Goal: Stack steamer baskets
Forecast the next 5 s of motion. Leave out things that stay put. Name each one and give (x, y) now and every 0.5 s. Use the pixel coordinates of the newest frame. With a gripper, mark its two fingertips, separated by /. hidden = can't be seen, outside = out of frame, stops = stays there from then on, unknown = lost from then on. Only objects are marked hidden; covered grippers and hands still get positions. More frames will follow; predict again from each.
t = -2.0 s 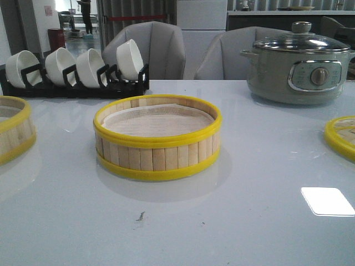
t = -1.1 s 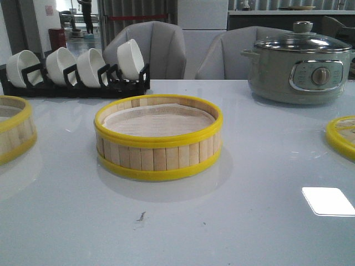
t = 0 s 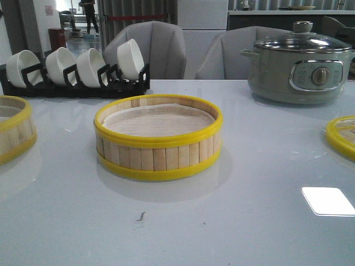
yellow-rimmed bamboo steamer basket: (13, 129) (13, 129) (13, 129) (13, 129) (13, 129) (13, 129) (20, 96) (67, 54) (123, 84) (157, 101) (157, 101)
robot's left gripper: outside (6, 74)/(34, 75) (1, 115)/(27, 114) (3, 114)/(29, 113) (8, 118)/(33, 117) (13, 144)/(38, 142) (30, 124)/(39, 123) (126, 41)/(133, 40) (212, 109)/(220, 110) (216, 116)/(224, 117) (207, 102)/(234, 107)

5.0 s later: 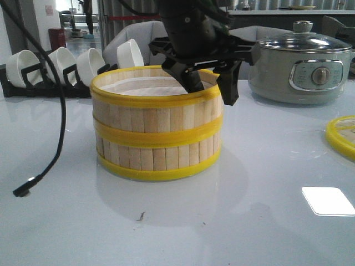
robot's left gripper: (207, 103)/(234, 108) outside outside outside outside outside outside outside stops

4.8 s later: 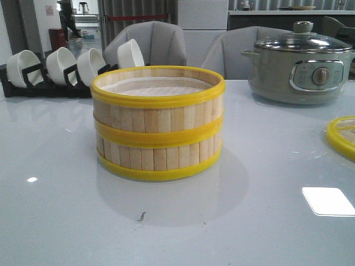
yellow-rimmed woven steamer lid: (343, 137) (343, 137) (343, 137) (343, 137) (343, 137) (329, 128) (265, 87) (200, 45) (162, 53) (152, 75) (156, 78)
robot's right gripper: outside outside outside outside outside outside outside outside (154, 25)/(167, 24) (154, 34)/(167, 33) (157, 35)/(170, 33)

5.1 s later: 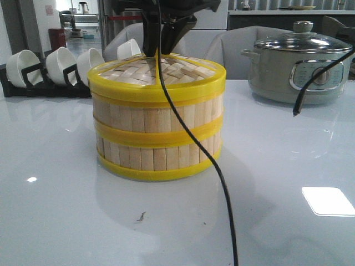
robot's right gripper: (158, 35)/(171, 33) (161, 35)/(174, 34) (160, 34)/(173, 33) (159, 37)/(172, 36) (155, 14)/(177, 14) outside outside outside outside outside outside

